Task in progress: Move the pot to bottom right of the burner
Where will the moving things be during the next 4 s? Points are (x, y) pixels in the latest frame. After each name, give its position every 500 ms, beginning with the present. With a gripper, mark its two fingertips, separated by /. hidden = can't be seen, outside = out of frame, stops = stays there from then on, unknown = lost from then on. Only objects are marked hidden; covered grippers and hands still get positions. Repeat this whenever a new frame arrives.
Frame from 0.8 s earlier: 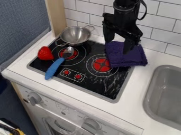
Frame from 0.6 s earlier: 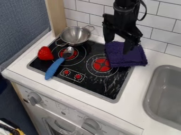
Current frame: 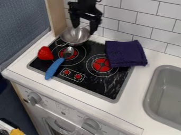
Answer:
steel pot: (76, 36) (76, 36) (75, 37) (74, 36) (67, 21) (89, 44) (98, 64) (98, 74) (98, 80)
black robot gripper: (75, 28)/(91, 35) (77, 37)/(92, 43) (80, 44)/(91, 49) (83, 44)/(85, 45) (76, 23)/(79, 24) (102, 49)/(105, 50) (111, 72)/(114, 73) (112, 83)/(115, 85) (112, 90)/(115, 92)

